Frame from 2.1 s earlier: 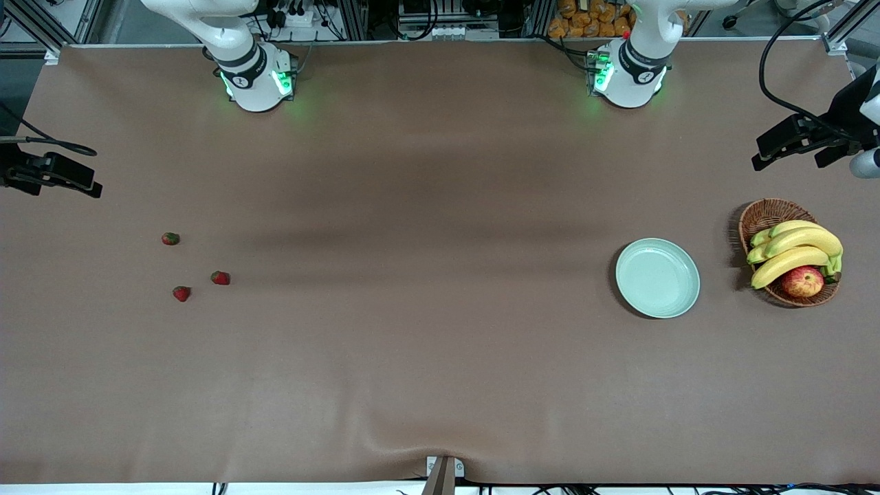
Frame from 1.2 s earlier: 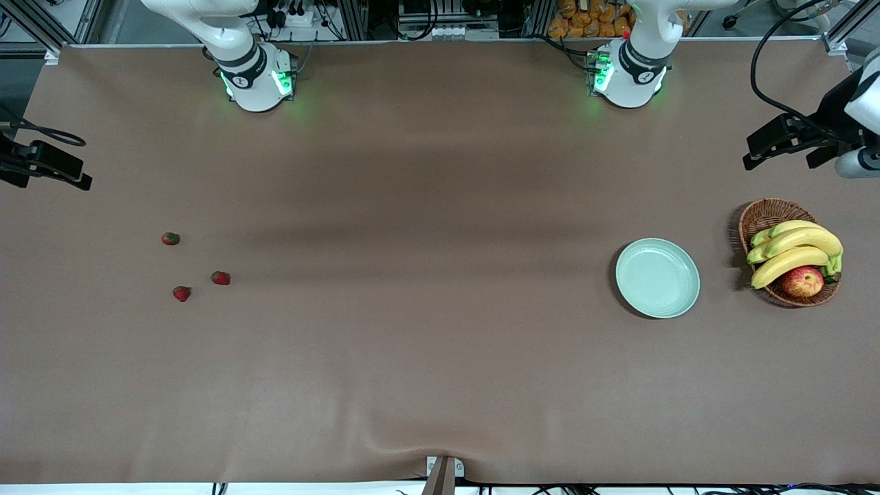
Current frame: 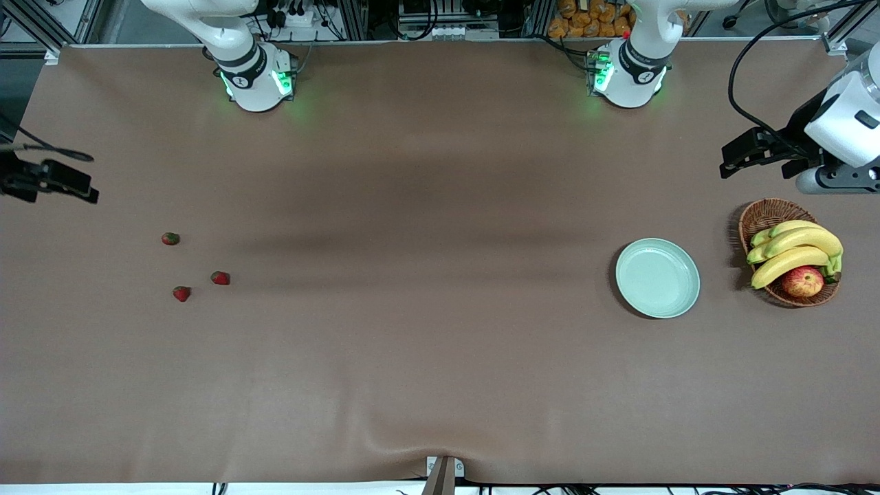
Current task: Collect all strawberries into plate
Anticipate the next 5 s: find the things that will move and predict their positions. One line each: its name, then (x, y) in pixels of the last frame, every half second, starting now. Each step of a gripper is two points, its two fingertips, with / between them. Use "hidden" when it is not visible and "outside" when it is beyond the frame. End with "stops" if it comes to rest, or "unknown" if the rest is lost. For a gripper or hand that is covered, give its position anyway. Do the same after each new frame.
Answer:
red strawberry: (220, 278) (220, 278) (220, 278) (220, 278) hidden hidden (319, 288) (394, 281) (437, 278) (479, 274) (494, 274)
robot's left gripper: (724, 174)/(780, 174) (712, 191)/(766, 191) (676, 218)/(727, 217) (649, 229)/(699, 227) (647, 230)/(697, 226) (648, 234)/(697, 231) (648, 235)/(698, 232) (643, 233)/(693, 231) (640, 229)/(688, 226) (634, 233)/(681, 230) (618, 235)/(664, 229)
robot's right gripper: (41, 199)/(96, 200) (106, 266)/(152, 267) (172, 286)/(209, 286) (192, 277)/(227, 278) (208, 274)/(233, 274) (222, 282)/(234, 282) (311, 289)/(322, 289) (422, 265)/(432, 265) (476, 264)/(486, 264) (478, 268)/(491, 269) (471, 276)/(494, 279)

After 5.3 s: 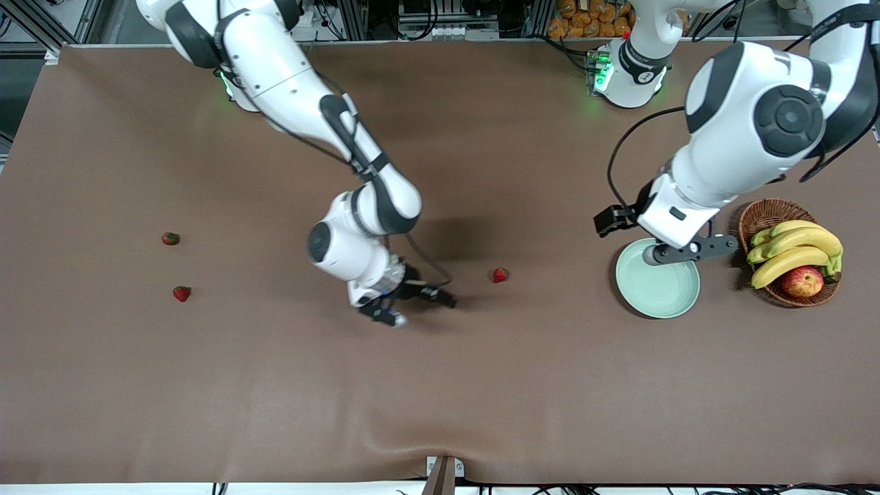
red strawberry: (181, 293) hidden hidden (181, 293) (181, 293) (181, 293) (181, 293) (179, 304) (255, 314) (364, 301) (420, 291)
robot's left gripper: (602, 233)/(648, 227) (540, 245)/(584, 236) (470, 275)/(509, 265) (454, 272)/(492, 265) (484, 264)/(517, 260) (486, 271)/(512, 268) (485, 276)/(506, 274) (491, 278)/(503, 276) (573, 301)/(586, 299) (649, 292)/(661, 291) (655, 293)/(686, 290)
robot's right gripper: (429, 297)/(453, 304) (311, 307)/(341, 316) (209, 307)/(243, 314) (161, 302)/(196, 305) (153, 292)/(188, 294) (163, 289)/(194, 290) (173, 289)/(191, 289) (174, 297)/(184, 297) (243, 316)/(254, 315) (365, 294)/(375, 296) (446, 278)/(454, 281)

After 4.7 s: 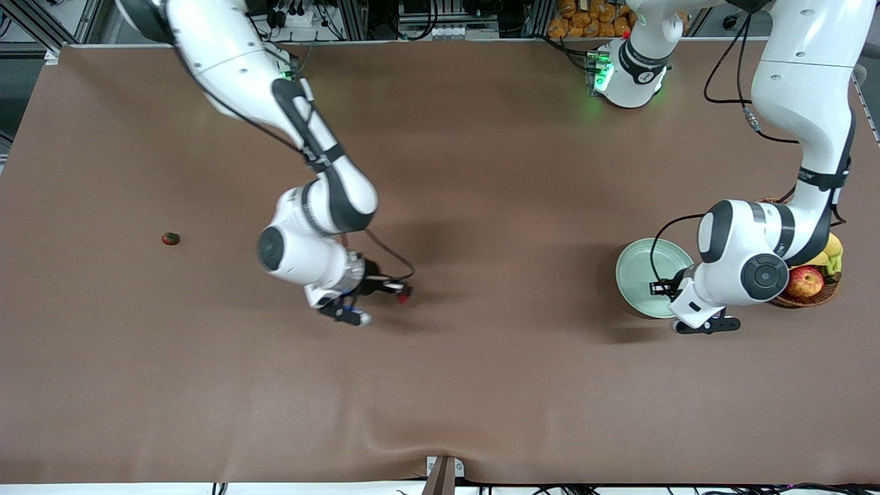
red strawberry: (401, 294) (430, 289) (458, 284) (474, 281) hidden hidden hidden hidden hidden hidden hidden
robot's left gripper: (657, 290)/(671, 289) (645, 292)/(683, 288) (598, 286)/(636, 279) (550, 285)/(585, 273) (480, 284)/(513, 273) (465, 285)/(492, 278) (466, 285)/(485, 281) (482, 297)/(493, 294) (564, 304)/(576, 299) (631, 292)/(644, 289) (640, 284)/(653, 281)
robot's right gripper: (399, 288)/(408, 291) (460, 276)/(469, 279) (470, 273)/(488, 279) (423, 300)/(447, 315) (292, 291)/(325, 301) (182, 290)/(217, 292) (142, 268)/(177, 268) (139, 252)/(172, 252) (145, 241)/(177, 242) (159, 234)/(176, 235) (165, 239)/(176, 239)

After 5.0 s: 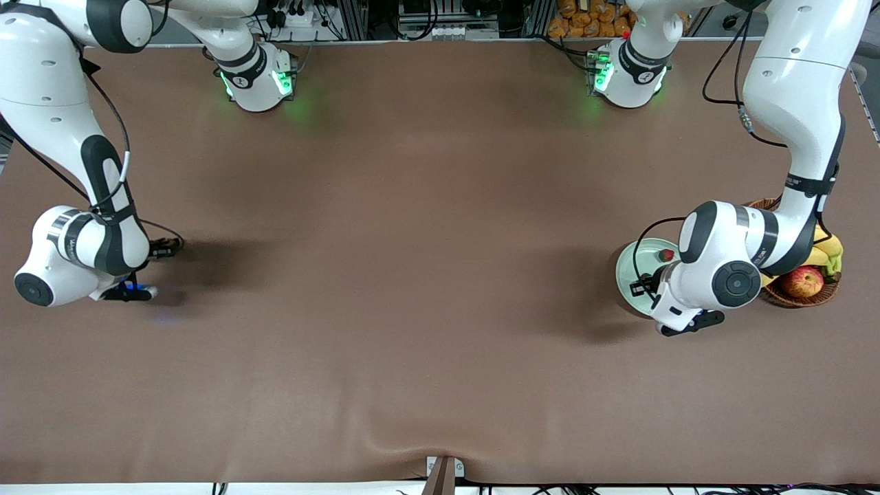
dark strawberry with green top: (175, 245) hidden (363, 299) (438, 292) (454, 285) (469, 278) hidden hidden hidden hidden hidden
robot's left gripper: (640, 285)/(654, 281) (631, 292)/(667, 283) (590, 286)/(628, 274) (542, 274)/(579, 262) (509, 274)/(543, 257) (502, 275)/(535, 257) (476, 285)/(505, 266) (464, 277)/(491, 262) (466, 275)/(485, 267) (475, 282)/(486, 277) (559, 293)/(572, 287)
robot's right gripper: (165, 243)/(176, 243) (235, 286)/(247, 286) (366, 296)/(377, 296) (448, 290)/(459, 289) (481, 275)/(492, 273) (465, 287)/(494, 283) (387, 312)/(421, 308) (271, 301)/(310, 300) (148, 269)/(187, 274) (56, 235)/(109, 236) (46, 234)/(99, 235)

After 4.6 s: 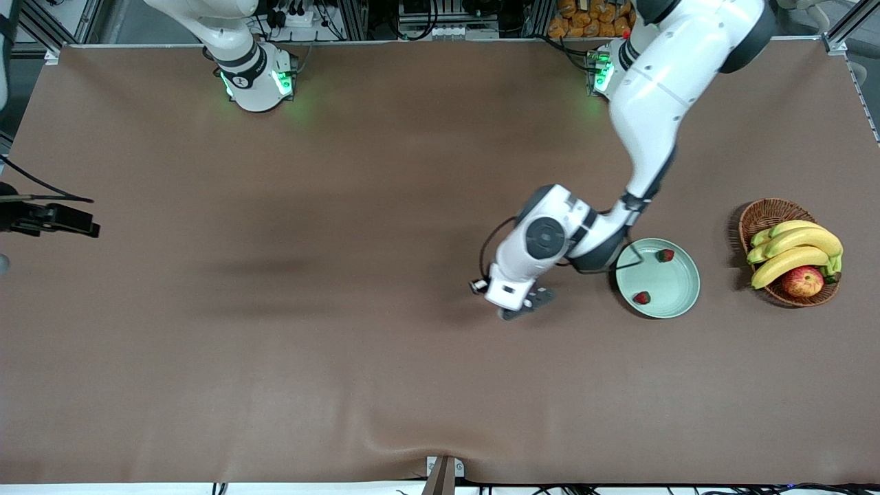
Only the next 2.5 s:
robot's left gripper: (481, 288)/(492, 283) (580, 290)/(593, 284) (639, 269)/(653, 265) (649, 275)/(688, 264) (695, 253)/(746, 241) (727, 214)/(786, 205)
robot's right gripper: (45, 231)/(98, 232) (47, 233)/(100, 234) (35, 224)/(89, 227) (42, 219)/(95, 221) (60, 198)/(110, 198) (53, 194)/(104, 194)

